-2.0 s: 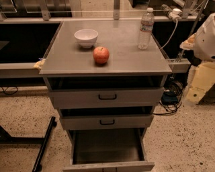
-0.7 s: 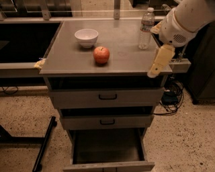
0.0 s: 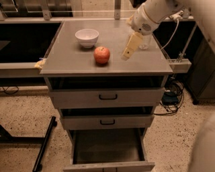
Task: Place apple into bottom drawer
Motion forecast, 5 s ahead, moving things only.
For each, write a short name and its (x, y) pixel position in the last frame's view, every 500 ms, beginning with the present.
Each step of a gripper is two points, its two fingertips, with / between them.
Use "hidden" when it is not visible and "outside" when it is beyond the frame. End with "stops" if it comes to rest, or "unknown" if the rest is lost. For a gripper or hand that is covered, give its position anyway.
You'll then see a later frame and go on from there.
red apple: (101, 55) (101, 55) (101, 55) (101, 55) (102, 56) (102, 57) (108, 59) (121, 68) (132, 84) (131, 107) (130, 115)
robot gripper: (124, 58)/(124, 52) (116, 59)/(116, 51) (108, 59)/(109, 51) (102, 60)/(103, 51) (101, 62)/(102, 52) (100, 64)/(100, 52) (106, 68)/(106, 55) (119, 79)/(118, 62) (130, 96)/(129, 75) (128, 118)/(127, 99) (128, 126)/(126, 107)

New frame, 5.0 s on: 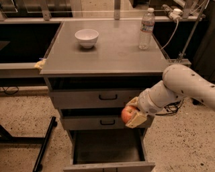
red apple: (130, 115) (123, 131) (116, 145) (115, 150) (118, 148) (122, 145) (125, 141) (124, 146) (123, 148) (123, 146) (124, 145)
robot gripper: (128, 126)/(126, 107) (121, 141)/(121, 122) (114, 154)/(113, 136) (112, 159)/(112, 142) (116, 157)/(115, 140) (120, 153)/(119, 137) (123, 149)/(122, 134) (123, 154)/(121, 139) (122, 156)/(121, 141) (122, 154)/(121, 139) (123, 153)/(121, 139)

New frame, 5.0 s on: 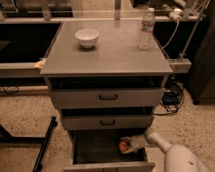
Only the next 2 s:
red apple: (124, 145) (124, 145) (123, 145) (126, 134) (125, 134)
robot gripper: (123, 153)/(121, 139) (123, 153)/(121, 139) (122, 153)/(121, 138) (126, 160)/(123, 132) (127, 161)/(124, 132)

